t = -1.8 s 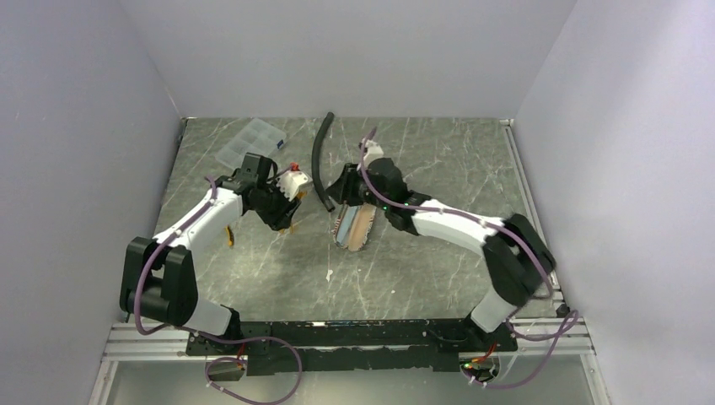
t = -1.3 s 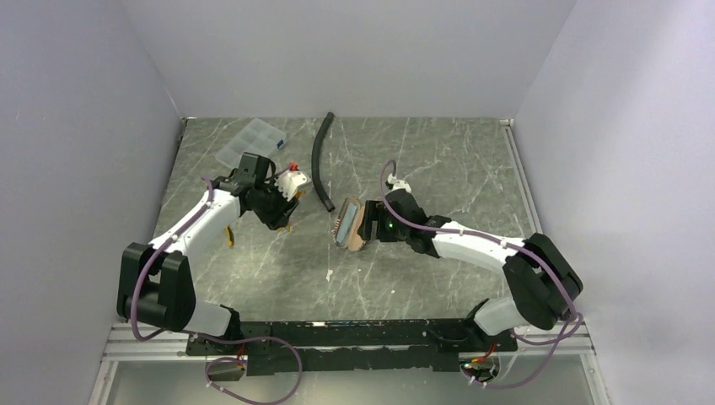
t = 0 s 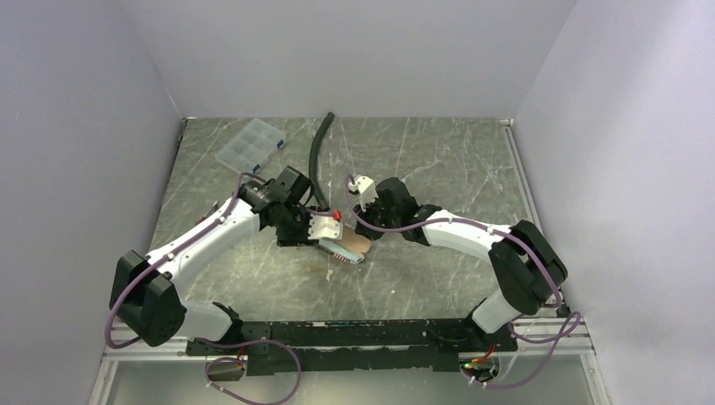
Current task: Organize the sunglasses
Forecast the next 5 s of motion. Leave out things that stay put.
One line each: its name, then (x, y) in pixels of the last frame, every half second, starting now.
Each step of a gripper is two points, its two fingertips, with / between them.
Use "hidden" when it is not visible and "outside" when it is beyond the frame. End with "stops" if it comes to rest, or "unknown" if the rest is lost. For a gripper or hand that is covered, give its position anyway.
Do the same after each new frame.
patterned glasses case: (343, 243) (337, 251) (336, 253) (337, 254) (333, 252) (331, 251) (333, 252) (331, 251) stops
orange sunglasses: (304, 230) (322, 242) (329, 247) stops
robot's left gripper: (301, 229)/(299, 244) (322, 235)/(316, 248) (323, 245)/(316, 257) (326, 245)/(320, 258) (327, 246)/(322, 259) (329, 249)/(327, 262) (329, 248)/(329, 262) (325, 247)/(326, 261) (321, 247)/(324, 260) stops
robot's right gripper: (357, 231)/(359, 228) (349, 235)/(351, 232) (350, 235)/(352, 232) (354, 239)/(358, 234) (358, 242)/(365, 233) (362, 228)/(370, 221) (369, 222)/(377, 219) (371, 231)/(380, 229) (360, 239)/(365, 239) (356, 239)/(359, 239) (357, 245)/(359, 245)

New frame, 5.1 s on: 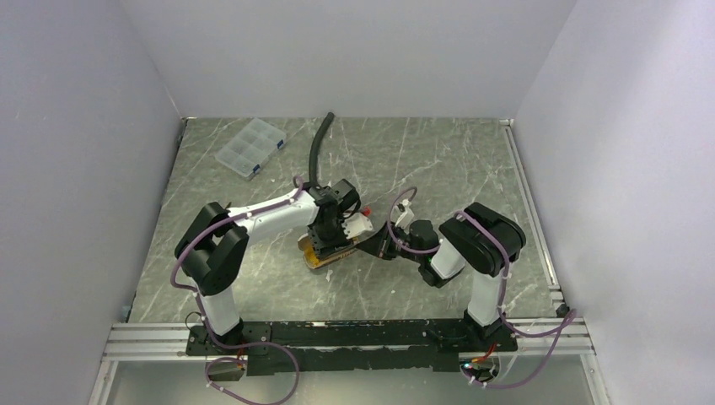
robot's left gripper: (318, 246)/(321, 258) (317, 247)/(320, 260) (317, 248)/(320, 261) (316, 248)/(319, 260) (313, 243)/(318, 255) (312, 244)/(318, 256) (313, 243)/(318, 254) (313, 245)/(318, 257) (312, 245)/(318, 257) (314, 236)/(322, 254) (307, 220)/(316, 239)
robot's right gripper: (358, 245)/(359, 245) (357, 243)/(359, 243) (359, 244)/(359, 244) (361, 246)/(361, 246) (353, 240)/(356, 240) (346, 236)/(350, 235) (344, 233)/(349, 233) (344, 225)/(350, 226) (343, 227)/(346, 228) stops

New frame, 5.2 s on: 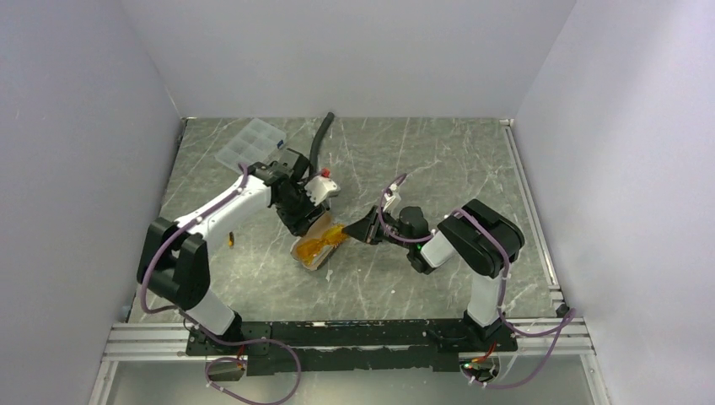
patterned glasses case: (318, 243) (319, 243) (323, 247) (330, 244) (336, 235) (337, 233) (336, 234) (334, 234) (333, 236) (334, 239) (337, 240)
orange sunglasses: (322, 243) (322, 243) (323, 244) (328, 243) (335, 237) (336, 236) hidden (334, 238) stops
robot's left gripper: (296, 222)/(305, 235) (303, 233)/(307, 239) (309, 235)/(309, 235) (313, 228)/(313, 228) (315, 217)/(315, 217) (314, 214)/(314, 214) (319, 219)/(319, 219) (324, 217)/(324, 217) (323, 217)/(323, 217) (324, 222)/(324, 222) (323, 226)/(323, 226)
robot's right gripper: (342, 230)/(345, 230) (343, 231)/(346, 231) (345, 232)/(347, 232) (346, 234)/(348, 234) (348, 233)/(350, 234) (346, 235)/(348, 235) (349, 235)/(351, 235) (355, 232)/(360, 230) (358, 229)/(368, 220) (351, 231)/(357, 224) (351, 230)/(353, 228)

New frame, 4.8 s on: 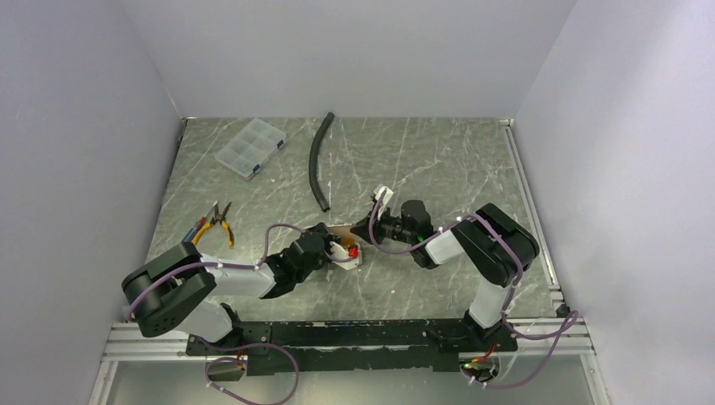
robot's left gripper: (324, 225)/(324, 225) (322, 224)/(323, 230) (305, 211)/(309, 220) (296, 237)/(299, 243) (305, 225)/(307, 231) (315, 232)/(317, 238) (311, 227)/(314, 235) (333, 230)/(334, 243) (335, 231)/(335, 240) (332, 239)/(332, 242) (334, 230)/(334, 230)
robot's right gripper: (351, 229)/(353, 226) (354, 232)/(355, 230) (363, 223)/(365, 222) stops

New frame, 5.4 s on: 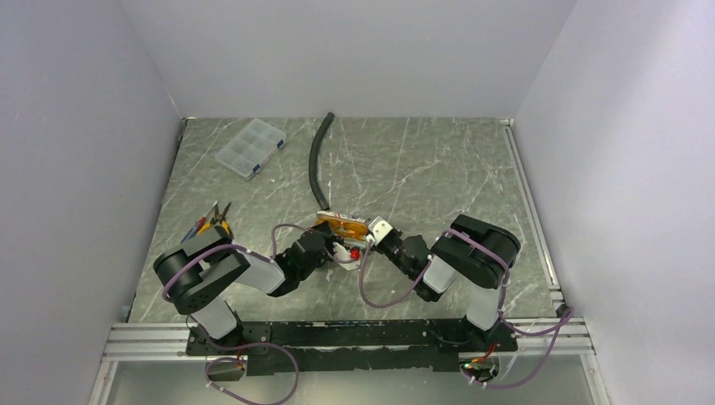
patterned glasses case: (343, 229) (342, 231) (342, 232) (341, 234) (340, 235) (339, 237) (338, 240) (339, 244) (341, 249) (343, 257) (345, 264)
orange sunglasses: (343, 229) (342, 231) (342, 233) (341, 235) (340, 237) (339, 239) (338, 244) (339, 248) (341, 252) (343, 259) (345, 266)
robot's left gripper: (328, 223)/(328, 223) (330, 228)/(330, 232) (328, 227)/(328, 240) (330, 217)/(332, 235) (331, 212)/(331, 233) (334, 221)/(333, 232) (331, 227)/(331, 230) (331, 226)/(331, 228) (331, 227)/(331, 228) (332, 237)/(332, 238) (335, 250)/(335, 251)
robot's right gripper: (364, 222)/(366, 220) (364, 222)/(366, 220) (364, 222)/(366, 220) (363, 223)/(365, 221) (362, 225)/(364, 223) (362, 227)/(363, 225) (360, 228)/(362, 226) (360, 235)/(366, 227) (367, 215)/(381, 201) (347, 216)/(364, 198) (347, 249)/(359, 235)

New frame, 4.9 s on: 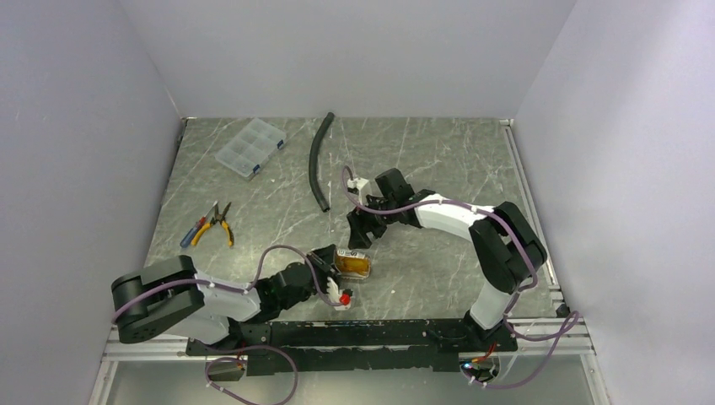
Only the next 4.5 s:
patterned glasses case: (344, 263) (345, 269) (344, 274) (343, 277) (339, 272) (337, 273) (345, 260) (362, 236) (369, 230) (369, 230)
orange sunglasses: (345, 264) (345, 270) (344, 275) (344, 280) hidden hidden hidden hidden hidden hidden
robot's left gripper: (336, 248)/(335, 249) (335, 258)/(335, 259) (335, 263)/(335, 264) (337, 264)/(336, 265) (334, 268)/(333, 269) (331, 268)/(330, 269) (333, 260)/(331, 267) (327, 256)/(324, 269) (293, 232)/(299, 253) (274, 221)/(287, 244)
robot's right gripper: (349, 247)/(360, 233) (343, 256)/(354, 241) (341, 262)/(352, 245) (346, 277)/(356, 257) (345, 283)/(356, 266) (337, 286)/(346, 267) (340, 280)/(348, 265) (360, 245)/(375, 235) (364, 244)/(387, 228) (361, 237)/(375, 224)

